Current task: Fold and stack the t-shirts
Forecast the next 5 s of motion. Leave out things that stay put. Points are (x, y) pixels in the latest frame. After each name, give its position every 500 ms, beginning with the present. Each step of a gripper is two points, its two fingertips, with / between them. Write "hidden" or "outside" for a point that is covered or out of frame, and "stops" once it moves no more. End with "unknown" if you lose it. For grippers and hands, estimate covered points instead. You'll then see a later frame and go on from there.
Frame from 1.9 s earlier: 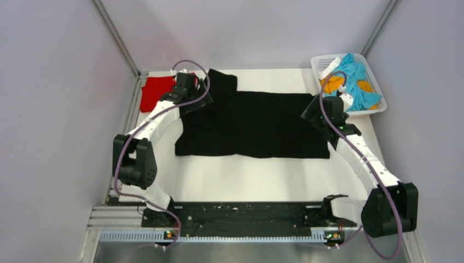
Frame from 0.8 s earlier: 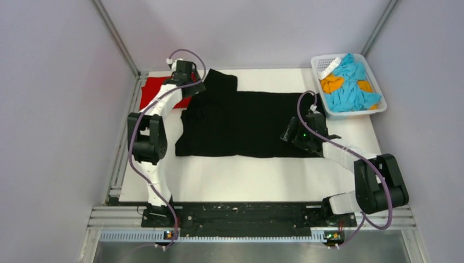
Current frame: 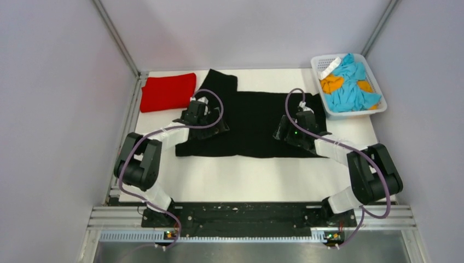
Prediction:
black t-shirt: (249, 121) (251, 142) (251, 157) stops
robot's left gripper: (212, 134)/(228, 128) (213, 163)/(230, 156) (210, 179)/(227, 171) (202, 182)/(219, 174) (202, 121)/(221, 113) (209, 90)/(227, 86) (217, 97)/(232, 95) (219, 100)/(224, 100) (215, 102)/(215, 102) (195, 106)/(195, 106) (195, 104)/(195, 104)
robot's right gripper: (274, 135)/(291, 140) (283, 157)/(299, 165) (286, 178)/(304, 188) (291, 165)/(310, 174) (294, 139)/(314, 148) (298, 138)/(318, 147) (297, 138)/(317, 147) (297, 140)/(317, 148) (298, 142)/(318, 150) (292, 127)/(312, 134) (303, 114)/(320, 122)

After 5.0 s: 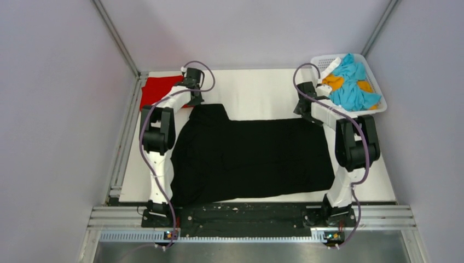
black t-shirt: (249, 157) (249, 157) (249, 157) (249, 158) (252, 163) (254, 167) (254, 169) stops
robot's left gripper: (195, 104)/(195, 104) (198, 103)/(198, 103) (198, 103)/(198, 103) (211, 115)/(211, 115) (209, 142)/(209, 142) (203, 159)/(203, 159) (207, 175)/(207, 175) (205, 196)/(208, 196) (204, 182)/(223, 180) (217, 177)/(225, 176) (229, 172)/(229, 172)
robot's right gripper: (303, 114)/(319, 121) (305, 115)/(316, 121) (312, 121)/(312, 121) (305, 119)/(305, 119) (308, 125)/(309, 126) (313, 127)/(313, 128) (317, 128)/(318, 128) (319, 135)/(322, 135) (319, 133)/(339, 142) (309, 135)/(329, 143) (309, 134)/(328, 143)

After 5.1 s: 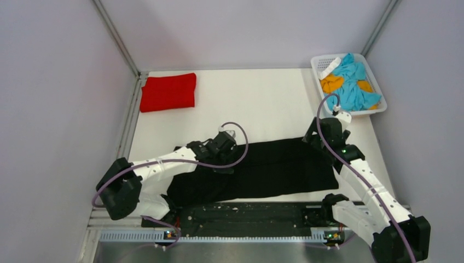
black t-shirt: (254, 172) (254, 172) (257, 168) (264, 152) (261, 138) (258, 138) (257, 138) (257, 137) (257, 137) stops
robot's left gripper: (232, 171)/(232, 171) (231, 171)/(248, 178) (212, 166)/(230, 162) (235, 121)/(250, 112) (261, 91)/(269, 82) (262, 91)/(271, 84) (246, 84)/(263, 81) (224, 166)/(242, 166) (231, 190)/(239, 190) (235, 190)/(235, 190) (234, 192)/(234, 192)
robot's right gripper: (309, 134)/(328, 143) (308, 135)/(328, 143) (289, 137)/(307, 142) (279, 149)/(295, 154) (248, 177)/(262, 173) (238, 171)/(251, 165) (261, 165)/(279, 162) (272, 182)/(285, 180) (277, 198)/(285, 195) (280, 195)/(280, 195) (267, 192)/(267, 192)

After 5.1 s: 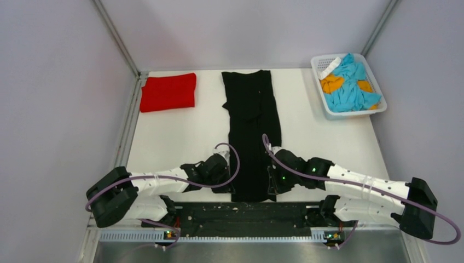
robot's right gripper: (269, 192)/(270, 192) (275, 199)/(278, 198) (269, 189)/(275, 186) (266, 190)/(272, 187) (270, 189)/(273, 187) (273, 185)/(273, 184) (260, 183)/(261, 183) (253, 185)/(270, 178) (282, 194)/(295, 195) (278, 201)/(283, 202) (274, 195)/(275, 195)

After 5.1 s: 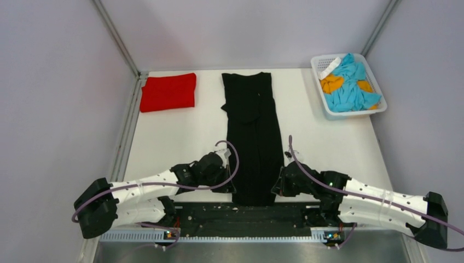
black t-shirt: (252, 139) (252, 130) (251, 122) (250, 113) stops
robot's left gripper: (235, 191)/(235, 191) (238, 158)/(238, 158) (232, 131)/(232, 131) (228, 118)/(228, 118) (219, 120)/(234, 112) (211, 147)/(227, 140) (204, 156)/(220, 148) (207, 151)/(223, 142) (218, 143)/(228, 136) (226, 142)/(227, 141) (228, 141)/(228, 141)
robot's right gripper: (273, 190)/(273, 190) (270, 162)/(271, 162) (270, 132)/(271, 132) (268, 113)/(269, 113) (262, 109)/(276, 110) (245, 128)/(258, 126) (236, 109)/(249, 108) (247, 99)/(262, 99) (266, 121)/(283, 124) (270, 131)/(284, 135) (273, 139)/(281, 142)

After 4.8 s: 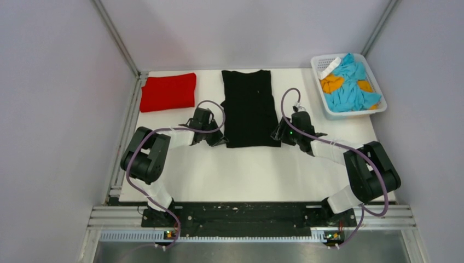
black t-shirt: (250, 110) (250, 110) (250, 115) (253, 138) (249, 148) (248, 149) (247, 138) (247, 130) (248, 122) stops
robot's left gripper: (228, 141)/(228, 141) (228, 142)/(228, 142) (230, 150)/(230, 150) (231, 176)/(231, 176) (225, 186)/(225, 186) (225, 190)/(225, 190) (225, 165)/(225, 165) (217, 133)/(217, 133) (217, 107)/(217, 107) (216, 103)/(216, 103) (205, 104)/(219, 97)
robot's right gripper: (272, 135)/(281, 138) (275, 143)/(280, 145) (273, 154)/(274, 154) (277, 181)/(278, 181) (280, 186)/(280, 186) (278, 183)/(278, 183) (279, 156)/(279, 156) (278, 129)/(279, 129) (279, 101)/(279, 101) (272, 97)/(272, 97) (264, 90)/(274, 92)

